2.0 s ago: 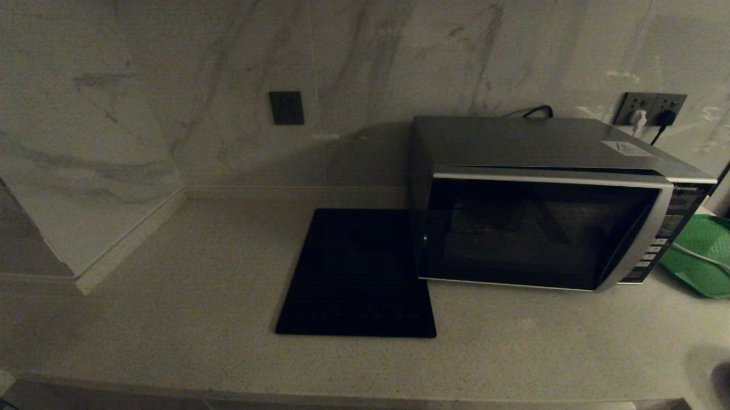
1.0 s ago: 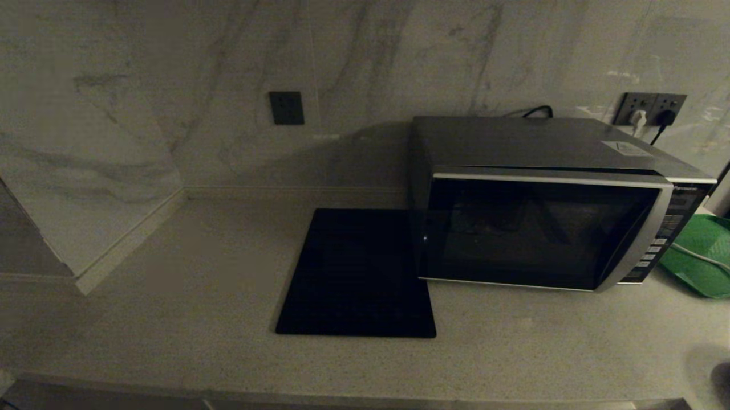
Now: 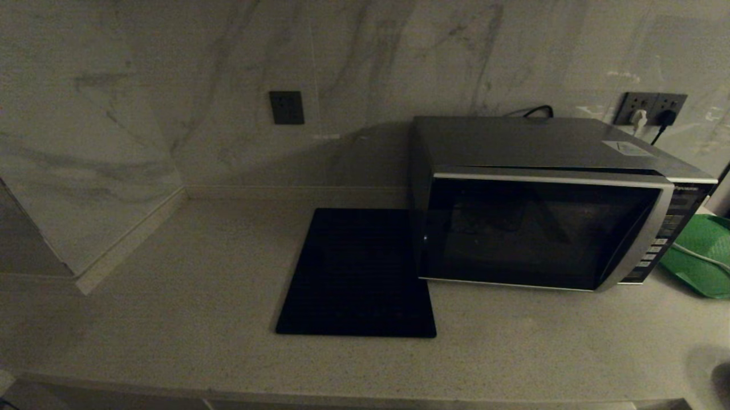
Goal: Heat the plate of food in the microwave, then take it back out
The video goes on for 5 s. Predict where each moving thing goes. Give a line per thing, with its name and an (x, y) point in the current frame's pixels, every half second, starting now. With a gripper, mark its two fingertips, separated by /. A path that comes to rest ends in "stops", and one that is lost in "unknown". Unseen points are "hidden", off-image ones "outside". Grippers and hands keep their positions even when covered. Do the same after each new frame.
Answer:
robot's right gripper: outside outside (718, 208)/outside (679, 229)/outside (640, 240)/(724, 256) (612, 241)/(687, 259) (612, 236)/(684, 256) (612, 236)/(682, 256) (614, 240)/(683, 259) (613, 240)/(680, 260) (609, 235)/(674, 255)

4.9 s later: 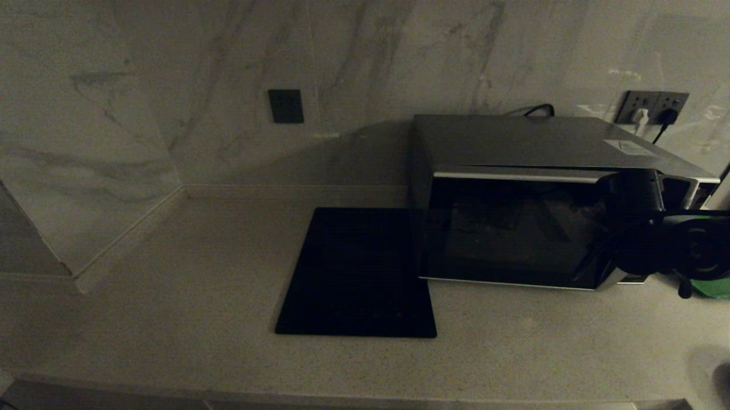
black microwave door with silver trim: (541, 231) (541, 231) (544, 232) (550, 235) (557, 240) (557, 247) (560, 253) (565, 258) stops
robot's right gripper: (609, 236)/(674, 256) (609, 235)/(673, 255) (625, 241)/(657, 251) (641, 247)/(653, 250) (651, 260)/(664, 264) (643, 271)/(658, 275) (646, 281)/(663, 285) (661, 287)/(679, 292) (661, 286)/(702, 297) (653, 277)/(727, 298) (683, 213)/outside

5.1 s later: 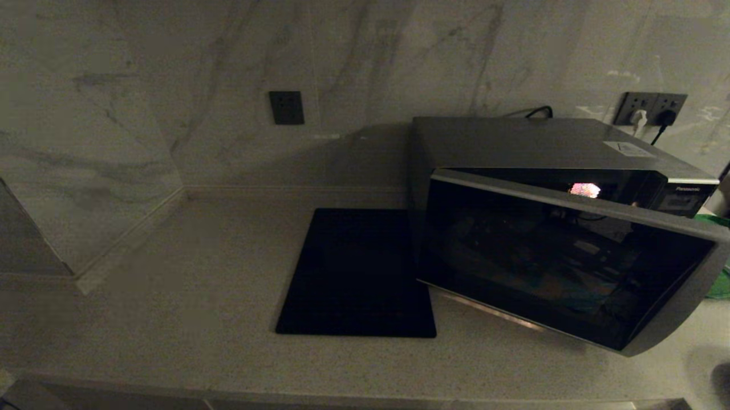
black microwave door with silver trim: (566, 261) (566, 261) (566, 261) (566, 261) (566, 261) (566, 261) (566, 262) (569, 269) (571, 291) (558, 317) (527, 331)
robot's right gripper: (702, 183)/outside outside outside (704, 184)/(707, 184) (674, 193)/(676, 193) (661, 205)/(663, 206) (656, 220)/(658, 220) (656, 230)/(658, 230) (642, 247)/(644, 247) (630, 275)/(632, 276) (625, 283)/(627, 283)

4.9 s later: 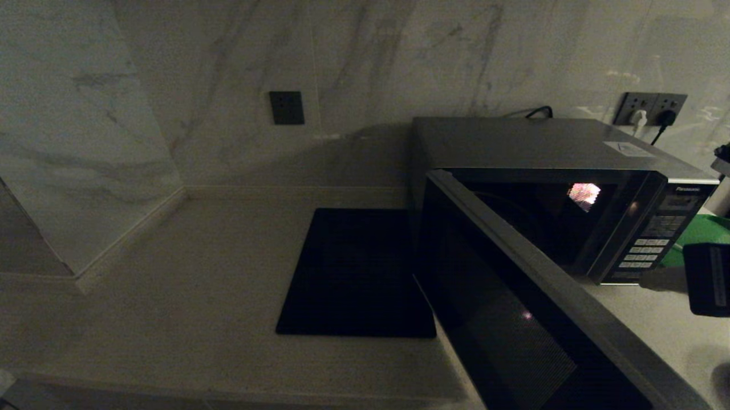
black microwave door with silver trim: (536, 329) (501, 337) (473, 341) (459, 342) stops
robot's right gripper: (625, 282)/(627, 282) (639, 280)/(641, 280) outside outside outside outside outside outside outside outside outside

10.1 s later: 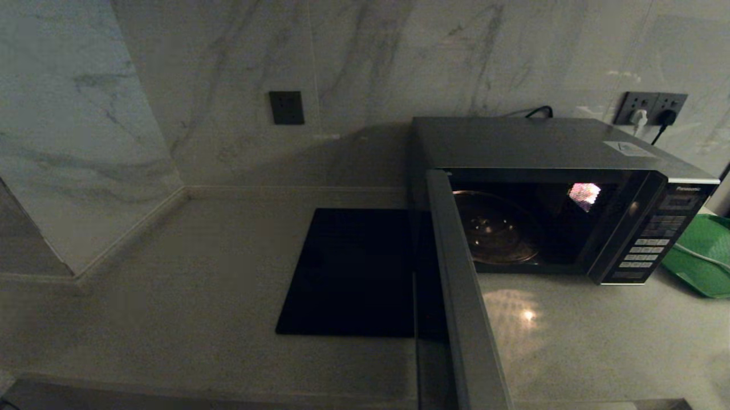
purple plate of fries: hidden hidden hidden hidden (727, 349) (696, 319) (642, 303) (597, 277) (555, 258) (529, 246) (521, 239)
robot's right gripper: outside outside outside outside outside outside (690, 341)/(692, 342) (643, 303)/(645, 304) (594, 284)/(596, 285) (563, 269)/(564, 270) (552, 261)/(553, 262)

